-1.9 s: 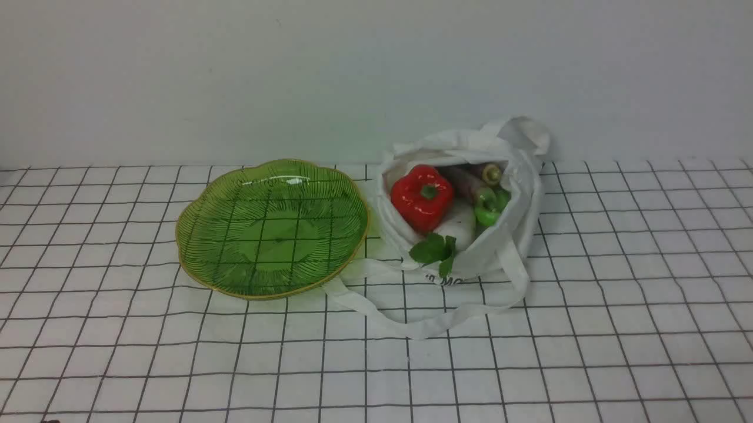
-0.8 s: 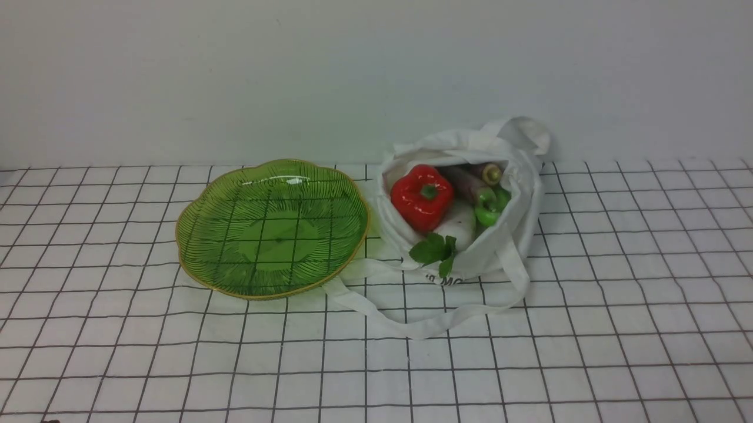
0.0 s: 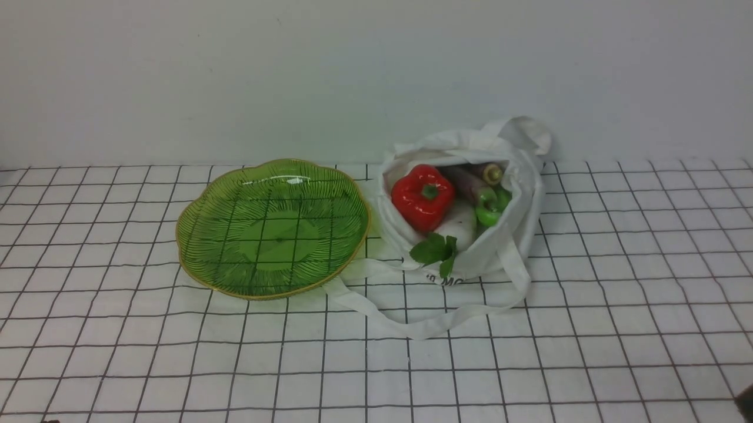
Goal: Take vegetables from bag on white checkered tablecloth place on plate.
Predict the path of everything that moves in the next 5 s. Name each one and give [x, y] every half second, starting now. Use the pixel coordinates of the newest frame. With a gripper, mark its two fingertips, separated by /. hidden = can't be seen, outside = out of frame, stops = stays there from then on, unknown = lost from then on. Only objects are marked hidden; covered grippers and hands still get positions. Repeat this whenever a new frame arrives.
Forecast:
red bell pepper: [421, 197] [421, 197] [421, 197] [421, 197] [421, 200] [421, 201] [420, 200] [422, 203] [422, 201] [432, 202] [427, 133]
robot's right gripper: outside outside [508, 277]/[530, 271] [398, 191]/[448, 169] [393, 202]/[436, 184] [404, 156]/[421, 149] [397, 113]/[404, 111] [396, 208]/[445, 187] [405, 212]/[445, 189] [415, 208]/[456, 185] [407, 132]/[456, 114]

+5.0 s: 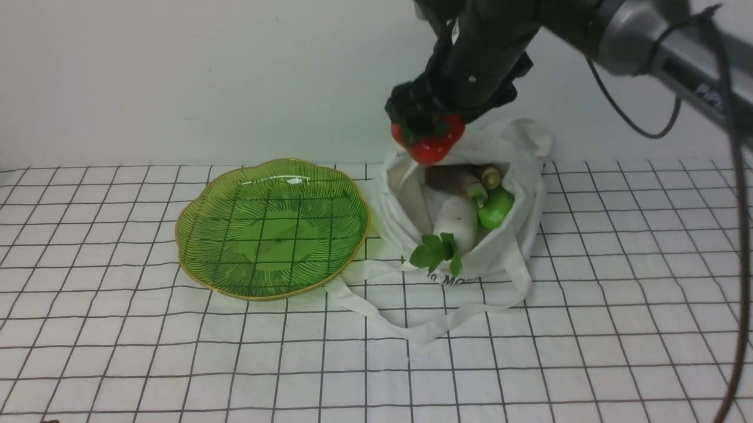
red bell pepper: [427, 133] [277, 214] [284, 215] [292, 216] [299, 217] stops
robot's right gripper: [407, 132]/[456, 114] [261, 211]/[308, 200] [261, 188]/[314, 170] [440, 10]/[451, 3] [667, 247]/[667, 246] [648, 296]/[648, 296] [648, 307]/[648, 307] outside outside outside outside

